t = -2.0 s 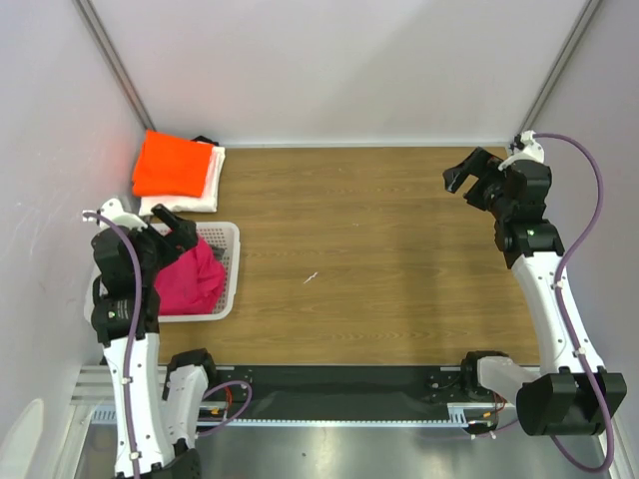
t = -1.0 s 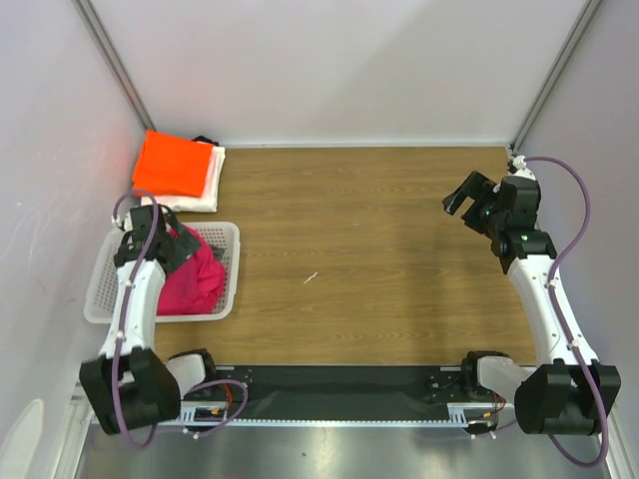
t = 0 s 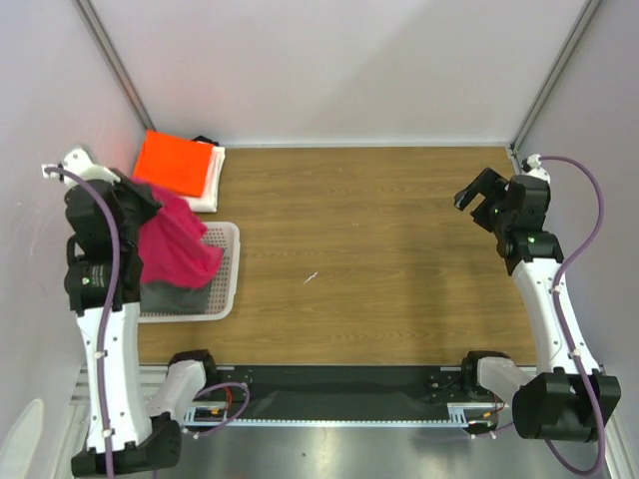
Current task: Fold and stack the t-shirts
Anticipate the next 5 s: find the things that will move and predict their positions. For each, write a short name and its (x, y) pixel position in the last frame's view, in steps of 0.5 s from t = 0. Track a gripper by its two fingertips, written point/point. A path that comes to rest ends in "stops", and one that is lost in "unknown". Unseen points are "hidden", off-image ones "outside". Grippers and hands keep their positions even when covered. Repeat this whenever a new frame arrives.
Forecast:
pink t-shirt: (172, 239) (293, 182) (360, 193) (364, 246) (364, 246) (364, 246) (351, 235) (275, 192) (334, 251) stops
robot's left gripper: (147, 185)/(147, 185) (283, 95)/(283, 95) (374, 164)/(381, 168) (334, 202)/(366, 214) (304, 234)/(334, 231) (320, 242)/(320, 241) (294, 187)/(294, 187) (345, 153)/(345, 153) (370, 218)/(402, 237) (259, 226)/(290, 217) (243, 209)/(274, 198)
robot's right gripper: (459, 195)/(487, 215) (496, 189)/(523, 214) (505, 195)/(533, 222) (480, 199)/(508, 220) (408, 209)/(437, 220) (403, 200)/(433, 208) (410, 200)/(441, 208) (459, 179)/(489, 198) (456, 199)/(486, 216) (359, 236)/(386, 225) (324, 247)/(338, 234)

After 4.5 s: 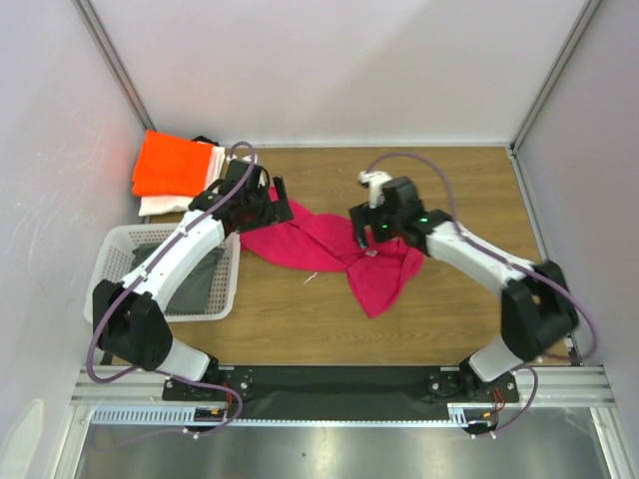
pink t-shirt: (334, 251) (334, 251) (336, 249) (346, 236) (351, 232) (351, 232) (351, 232) (351, 232) (351, 232) (352, 232) (360, 237)
robot's left gripper: (259, 224)/(290, 216) (242, 208)/(273, 198) (237, 204)/(269, 196) (252, 205)/(282, 198) (260, 223)/(290, 217) (261, 230)/(288, 222) (279, 237)/(279, 237) (289, 247)/(289, 247) (270, 265)/(285, 264) (257, 263)/(291, 261) (262, 258)/(297, 257)
robot's right gripper: (355, 237)/(381, 225) (325, 246)/(338, 234) (333, 225)/(333, 225) (395, 164)/(395, 164) (419, 181)/(447, 185) (377, 194)/(404, 198) (398, 223)/(427, 232) (403, 235)/(431, 245) (399, 266)/(418, 273) (403, 272)/(404, 272) (430, 286)/(430, 286)

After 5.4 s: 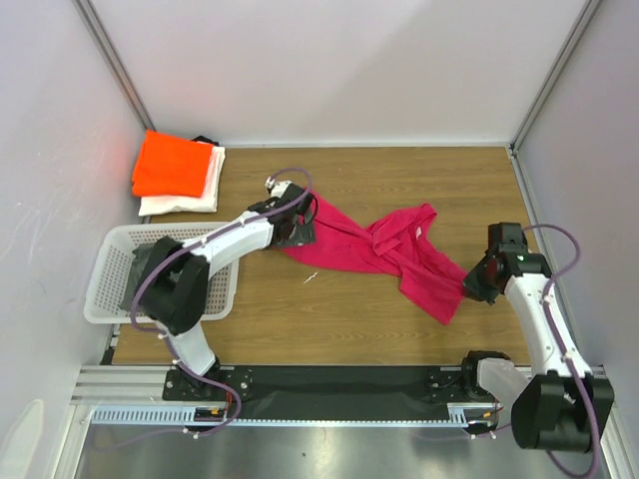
pink t-shirt: (375, 250) (375, 251) (378, 253) (365, 279) (361, 285) (361, 285) (361, 285) (366, 279) (381, 261) (383, 257) (383, 256)
robot's left gripper: (272, 244)/(303, 240) (267, 240)/(293, 231) (279, 244)/(279, 244) (252, 291)/(274, 290) (260, 247)/(295, 244) (246, 252)/(280, 246) (242, 252)/(276, 246) (247, 249)/(281, 243) (259, 251)/(291, 246) (277, 243)/(299, 237) (288, 241)/(296, 239)
robot's right gripper: (465, 293)/(465, 293) (471, 292)/(471, 292) (476, 285)/(476, 285) (471, 288)/(489, 305) (408, 236)/(431, 250) (381, 260)/(395, 270) (382, 268)/(391, 273) (387, 218)/(387, 218) (403, 185)/(403, 185) (400, 184)/(400, 184) (405, 185)/(405, 185)

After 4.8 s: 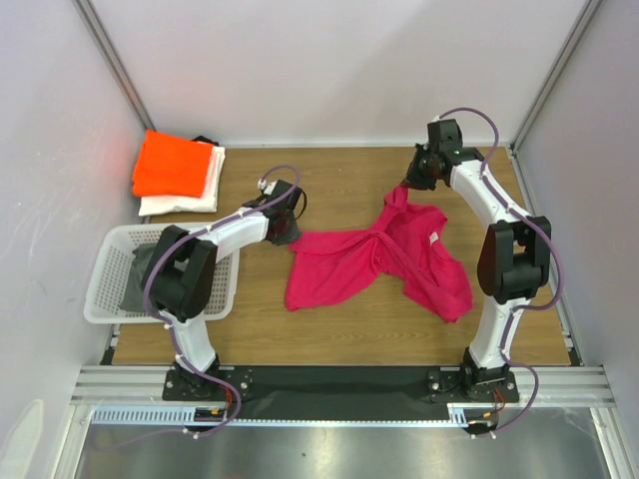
pink t-shirt: (383, 257) (381, 253) (380, 248) (381, 244) (362, 255) (361, 255) (361, 255) (361, 255) (361, 255) (361, 255) (366, 258)
robot's left gripper: (290, 240)/(291, 240) (293, 243)/(293, 243) (283, 188)/(283, 188) (267, 237)/(267, 237) (254, 301)/(286, 305) (272, 216)/(304, 211) (266, 210)/(295, 203) (275, 210)/(296, 205) (281, 213)/(293, 211) (286, 214)/(286, 214) (319, 234)/(319, 234)
robot's right gripper: (404, 185)/(404, 185) (406, 188)/(406, 188) (421, 169)/(421, 169) (423, 165)/(423, 165) (418, 172)/(418, 172) (417, 174)/(417, 174) (416, 181)/(416, 181) stops

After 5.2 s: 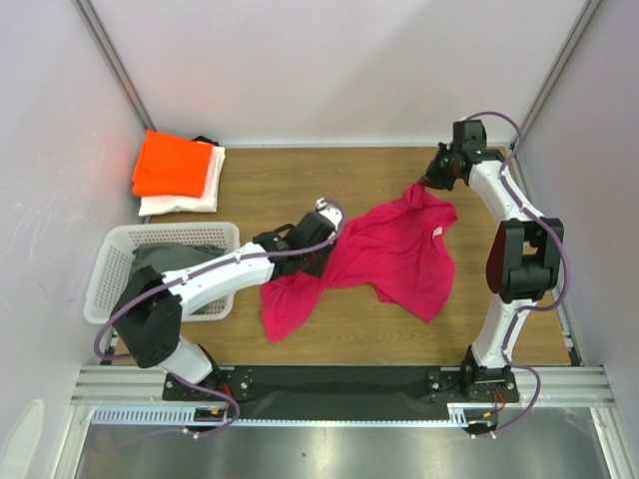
pink t-shirt: (368, 259) (370, 260) (370, 260) (370, 260) (370, 260) (370, 260) (369, 259) (368, 259) (357, 232) (355, 239) (357, 249)
robot's left gripper: (314, 262)/(323, 266) (290, 243)/(320, 251) (319, 260)/(337, 273) (330, 274)/(344, 290) (328, 259)/(342, 273) (331, 268)/(341, 279) (332, 279)/(334, 282) (320, 241)/(320, 241) (266, 188)/(266, 188) (252, 177)/(252, 177) (256, 222)/(256, 222)
robot's right gripper: (420, 183)/(420, 183) (420, 185)/(420, 185) (420, 192)/(420, 192) (420, 193)/(420, 193) (419, 192)/(419, 192) (419, 192)/(419, 192) (419, 192)/(419, 192) (419, 190)/(419, 190) (440, 130)/(440, 130) (442, 135)/(442, 135) (407, 216)/(407, 216)

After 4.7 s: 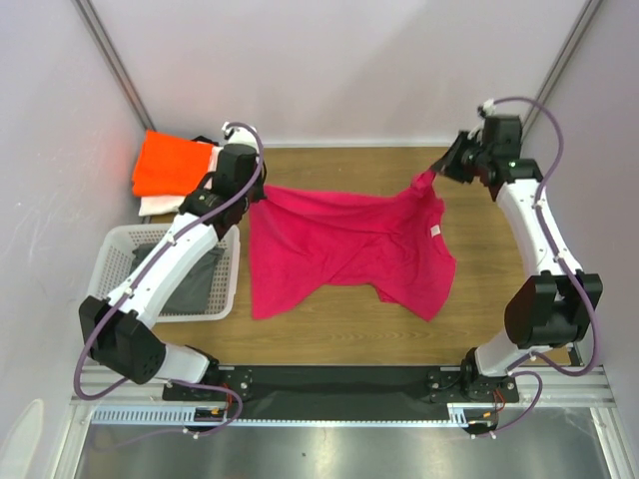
pink t-shirt: (354, 243) (358, 252) (363, 261) (363, 263) (363, 263) (363, 263) (363, 263) (363, 261) (363, 259) (369, 213) (374, 155)
robot's left gripper: (253, 182)/(253, 182) (254, 242)/(254, 242) (256, 237)/(256, 237) (256, 237)/(256, 237) (255, 241)/(255, 241) (255, 243)/(255, 243) (254, 244)/(254, 244) (254, 244)/(254, 244) (253, 243)/(253, 243) (247, 159)/(247, 159) (221, 109)/(221, 109)
robot's right gripper: (432, 168)/(432, 168) (391, 233)/(401, 239) (408, 223)/(430, 235) (381, 220)/(400, 224) (382, 251)/(398, 255) (377, 255)/(390, 257) (382, 251)/(392, 253) (385, 249)/(385, 249) (408, 211)/(408, 211) (461, 123)/(461, 123) (507, 54)/(507, 54)

